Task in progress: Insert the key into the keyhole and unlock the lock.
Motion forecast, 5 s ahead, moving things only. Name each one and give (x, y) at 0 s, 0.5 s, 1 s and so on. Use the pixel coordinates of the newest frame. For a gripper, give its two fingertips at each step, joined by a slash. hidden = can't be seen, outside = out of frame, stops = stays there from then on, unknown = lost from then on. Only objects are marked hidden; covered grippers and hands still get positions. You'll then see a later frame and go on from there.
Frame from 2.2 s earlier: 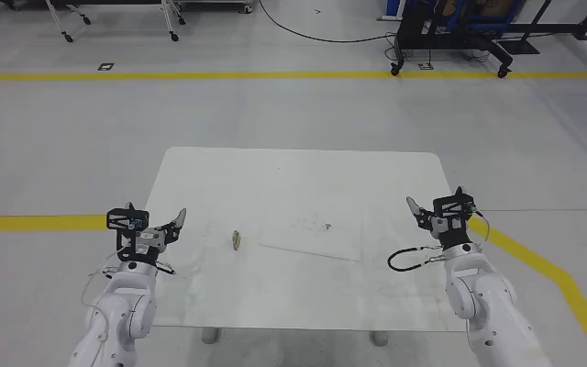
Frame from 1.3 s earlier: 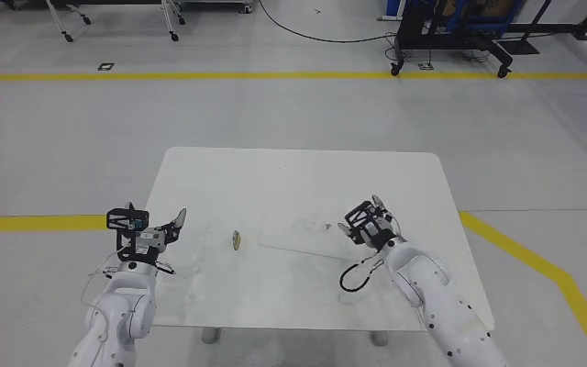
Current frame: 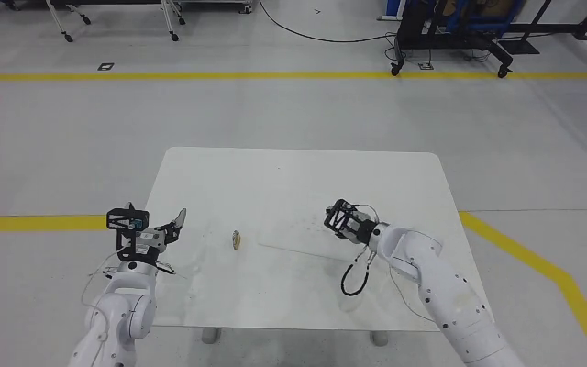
small silver key: hidden hidden (333, 217) (331, 220) (320, 220) (315, 221) (312, 223) (309, 224) (307, 226) (305, 230) (303, 234)
robot's left gripper: (131, 205)/(190, 211) (131, 205)/(190, 211) (143, 202)/(195, 204) (220, 205)/(248, 202) (272, 228)/(272, 215) (290, 224)/(303, 220) (303, 226)/(309, 224) (305, 226)/(309, 226) (305, 225)/(306, 225) (300, 222)/(300, 222) (298, 233)/(298, 233)
robot's right gripper: (327, 213)/(327, 212) (337, 209)/(338, 209) (337, 210)/(337, 209) (332, 216)/(332, 216) (321, 210)/(321, 210) (317, 213)/(317, 213) (312, 212)/(312, 212) (309, 215)/(309, 215) (307, 219)/(307, 218) (310, 227)/(307, 220) (305, 237)/(302, 235)

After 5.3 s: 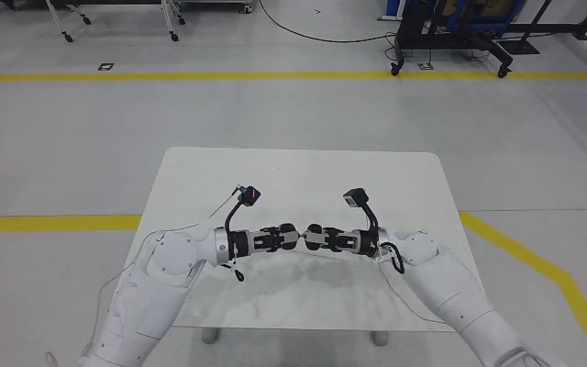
small silver key: (302, 236) (305, 230) (323, 205) (323, 205) (323, 205) (323, 205) (323, 205) (325, 201) (338, 191) (347, 185) (347, 189)
brass padlock: hidden hidden hidden (237, 240) (238, 240) (243, 237) (255, 224) (265, 212) (281, 208) (292, 204) (297, 200)
robot's left gripper: (299, 235)/(300, 235) (293, 234)/(300, 235) (240, 235)/(260, 238) (213, 236)/(252, 246) (230, 235)/(248, 239) (236, 233)/(237, 233) (259, 219)/(259, 219) (266, 205)/(266, 205) (286, 205)/(286, 205) (300, 196)/(300, 195) (300, 194)/(300, 193)
robot's right gripper: (304, 236)/(304, 236) (302, 238)/(302, 238) (326, 207)/(326, 207) (325, 207)/(325, 207) (325, 207)/(325, 207) (325, 207)/(325, 207) (325, 207)/(325, 207) (325, 207)/(325, 207) (342, 192)/(342, 191) stops

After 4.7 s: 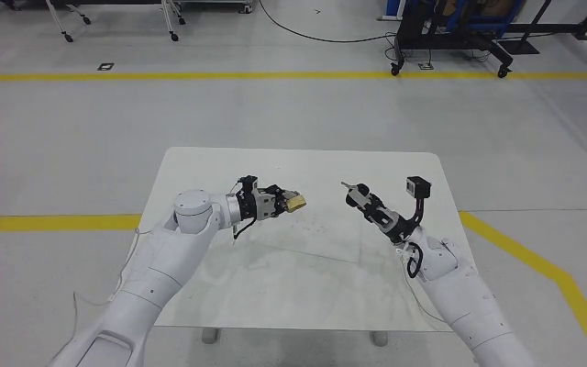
small silver key: (348, 185) (350, 192) (349, 201) (346, 208) (345, 211) (342, 211) (339, 211) (336, 211) (333, 212) stops
brass padlock: (293, 201) (305, 197) (317, 195) (320, 195) (320, 195) (321, 198) (322, 200) (323, 202) stops
robot's left gripper: (300, 196)/(300, 195) (306, 193)/(306, 192) (325, 191)/(325, 190) (325, 191)/(325, 191) (325, 191)/(325, 191) (322, 192)/(322, 192) (324, 196)/(324, 195) (325, 197)/(325, 197) stops
robot's right gripper: (350, 189)/(350, 189) (353, 185)/(353, 186) (349, 208)/(349, 208) (349, 208)/(349, 208) (347, 213)/(347, 213) (339, 215)/(339, 215) (337, 212)/(337, 213) (337, 212)/(337, 212) (332, 214)/(332, 214) stops

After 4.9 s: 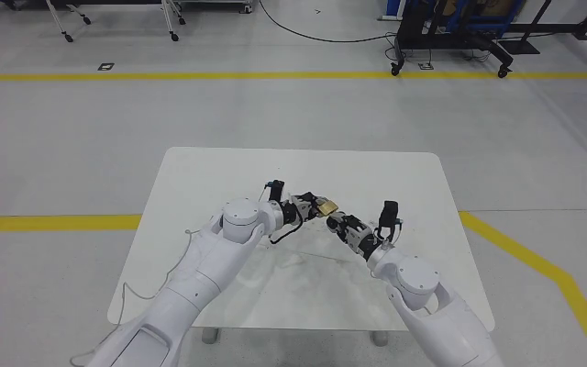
small silver key: (331, 213) (331, 212) (337, 218) (335, 213) (334, 208) (335, 208) (336, 208) (337, 207) (339, 207) (341, 207) (345, 205)
brass padlock: (326, 206) (325, 204) (327, 211) (327, 206) (327, 200) (328, 199) (329, 198) (331, 197) (332, 198) stops
robot's left gripper: (328, 201)/(328, 201) (327, 199)/(327, 198) (331, 206)/(331, 206) (336, 210)/(336, 210) (331, 195)/(331, 195) (331, 189)/(331, 188) (333, 190)/(334, 189) stops
robot's right gripper: (331, 213)/(331, 214) (335, 205)/(331, 232) (348, 222)/(348, 222) (339, 221)/(339, 221) (341, 221)/(340, 224) (360, 209)/(340, 238) (348, 208)/(333, 232) (340, 209)/(332, 220) (338, 211)/(338, 212) (344, 207)/(344, 207) (346, 207)/(345, 207)

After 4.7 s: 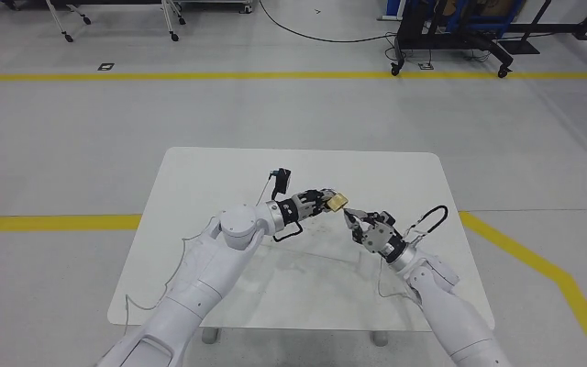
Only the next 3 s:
small silver key: (342, 206) (348, 205) (349, 203) (341, 200) (336, 221) (330, 238) (327, 239)
brass padlock: (335, 199) (338, 197) (339, 196) (331, 192) (330, 211) (326, 227) (322, 228)
robot's left gripper: (336, 194)/(336, 194) (335, 191)/(335, 191) (334, 191)/(334, 191) (328, 184)/(328, 183) (330, 218)/(331, 218) (305, 203)/(330, 203) (228, 181)/(266, 167)
robot's right gripper: (344, 208)/(344, 208) (350, 205)/(350, 206) (355, 204)/(354, 205) (389, 186)/(350, 222) (469, 176)/(406, 204) (469, 176)/(406, 204) (496, 170)/(433, 184)

